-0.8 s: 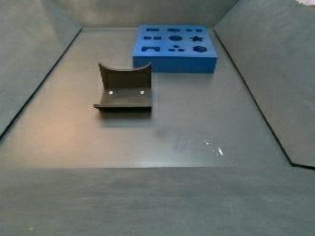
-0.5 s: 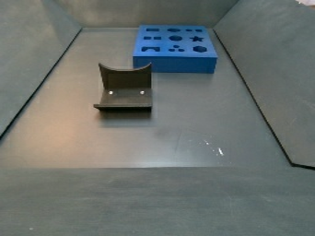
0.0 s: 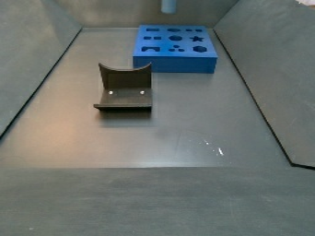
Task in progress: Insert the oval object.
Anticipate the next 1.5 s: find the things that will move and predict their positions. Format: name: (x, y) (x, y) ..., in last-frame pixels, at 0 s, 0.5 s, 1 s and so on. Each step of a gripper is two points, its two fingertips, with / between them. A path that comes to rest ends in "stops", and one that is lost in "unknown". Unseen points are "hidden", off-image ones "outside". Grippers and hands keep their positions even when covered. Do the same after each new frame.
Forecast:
light blue oval peg: (169, 2) (171, 9) (173, 16) (171, 26)
robot gripper: outside outside (165, 15)/(181, 15) (163, 25)/(179, 25)

